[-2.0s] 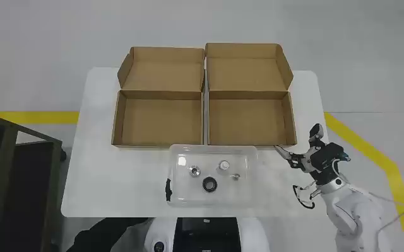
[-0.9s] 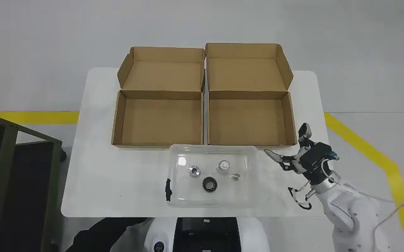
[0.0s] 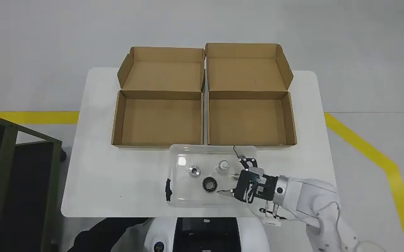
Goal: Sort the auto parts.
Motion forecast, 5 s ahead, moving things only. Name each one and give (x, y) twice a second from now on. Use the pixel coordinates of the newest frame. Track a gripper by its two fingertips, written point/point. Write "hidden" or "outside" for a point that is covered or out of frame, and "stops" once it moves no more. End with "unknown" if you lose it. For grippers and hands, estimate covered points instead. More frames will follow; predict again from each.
white spray bottle: (223, 167) (223, 167) (223, 167) (222, 166) (222, 165) (225, 155) (233, 134) (242, 113) (249, 106) (230, 118) (228, 121)
robot's right gripper: (218, 194)/(232, 149) (217, 191)/(227, 154) (216, 181)/(224, 155) (218, 172)/(222, 160) (219, 169)/(223, 155) (212, 164)/(218, 148) (216, 148)/(223, 131) (239, 120)/(248, 102) (248, 112)/(258, 94) (221, 124)/(231, 110) (222, 124)/(231, 114)

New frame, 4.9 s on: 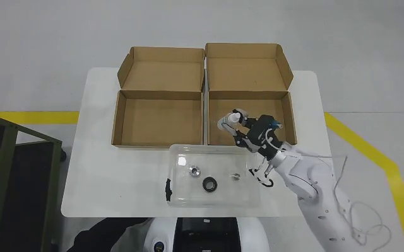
robot's right gripper: (222, 124)/(232, 112) (218, 120)/(227, 111) (217, 115)/(225, 107) (214, 120)/(227, 107) (214, 133)/(239, 100) (220, 169)/(236, 125) (232, 191)/(240, 147) (234, 195)/(240, 152) (233, 194)/(235, 157) (233, 188)/(233, 164) (233, 182)/(233, 172)

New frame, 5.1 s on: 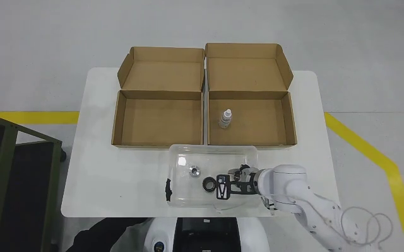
small bristle brush: (235, 176) (232, 171) (221, 158) (219, 140) (229, 127) (236, 124) (239, 126) (246, 128) hidden hidden hidden
robot's right gripper: (232, 180)/(232, 173) (230, 173)/(230, 167) (216, 160)/(218, 153) (215, 143)/(219, 135) (227, 129)/(233, 120) (233, 128)/(238, 117) (227, 128)/(231, 121) (242, 129)/(246, 123) (241, 125)/(244, 120) (242, 127)/(244, 121) (235, 129)/(243, 110)

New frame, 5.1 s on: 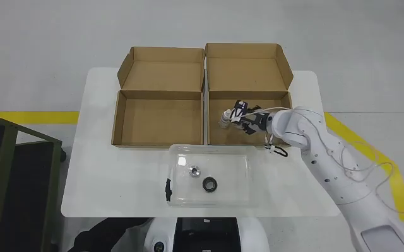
black cylindrical sleeve: (210, 185) (210, 185) (210, 185) (210, 185) (210, 185) (209, 184) (206, 181) (203, 176) (199, 161) (204, 142) (202, 136)
robot's right gripper: (235, 128)/(244, 108) (229, 152)/(243, 116) (223, 183)/(231, 142) (219, 200)/(222, 162) (212, 201)/(213, 167) (205, 198)/(205, 172) (203, 191)/(204, 172) (200, 187)/(202, 166) (193, 173)/(197, 150) (198, 151)/(205, 126) (204, 142)/(212, 116)

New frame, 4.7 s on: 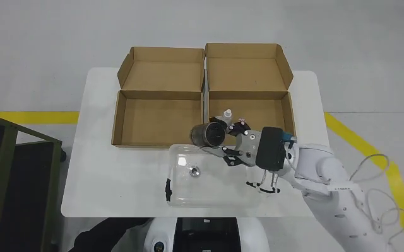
black cylindrical sleeve: (207, 135) (199, 136) (190, 133) (183, 127) (183, 126) (183, 129) (183, 130) hidden (183, 130) stops
robot's right gripper: (202, 147)/(210, 121) (198, 143)/(205, 119) (180, 146)/(186, 126) (176, 132)/(183, 115) (176, 134)/(182, 119) (176, 135)/(181, 120) (172, 134)/(179, 116) (165, 145)/(176, 109) (175, 171)/(183, 130) (183, 188)/(187, 151) (189, 188)/(192, 156)

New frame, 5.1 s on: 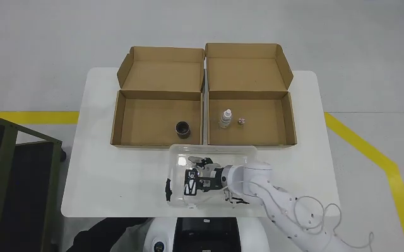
silver metal bushing: (194, 171) hidden hidden (187, 163) (185, 158) (190, 141) (196, 131) (201, 124) (192, 132) (179, 134) hidden
robot's right gripper: (190, 188)/(192, 157) (188, 182)/(190, 162) (185, 176)/(186, 164) (183, 170)/(185, 157) (176, 165)/(179, 151) (180, 147)/(185, 131) (189, 137)/(195, 120) (195, 127)/(202, 110) (184, 139)/(190, 123) (171, 141)/(176, 127) (157, 135)/(160, 122)

